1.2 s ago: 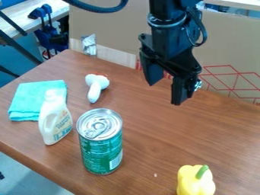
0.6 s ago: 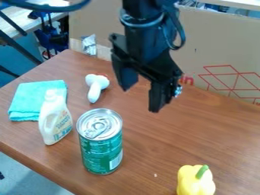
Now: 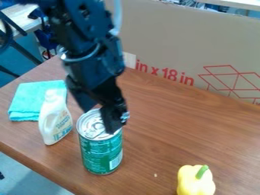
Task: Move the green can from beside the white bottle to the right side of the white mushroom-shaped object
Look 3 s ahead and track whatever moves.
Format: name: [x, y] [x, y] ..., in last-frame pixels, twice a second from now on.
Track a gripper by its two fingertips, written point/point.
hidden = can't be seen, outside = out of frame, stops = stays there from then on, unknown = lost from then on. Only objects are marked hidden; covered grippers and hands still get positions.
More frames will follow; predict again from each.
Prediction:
green can: [101, 141] [101, 141] [101, 141] [101, 141] [104, 136] [116, 117] [126, 101]
black robot gripper: [87, 111]/[110, 132] [83, 115]/[107, 132] [86, 124]/[111, 139] [88, 126]/[112, 138] [95, 119]/[119, 129] [119, 91]/[139, 103] [146, 62]/[163, 78]

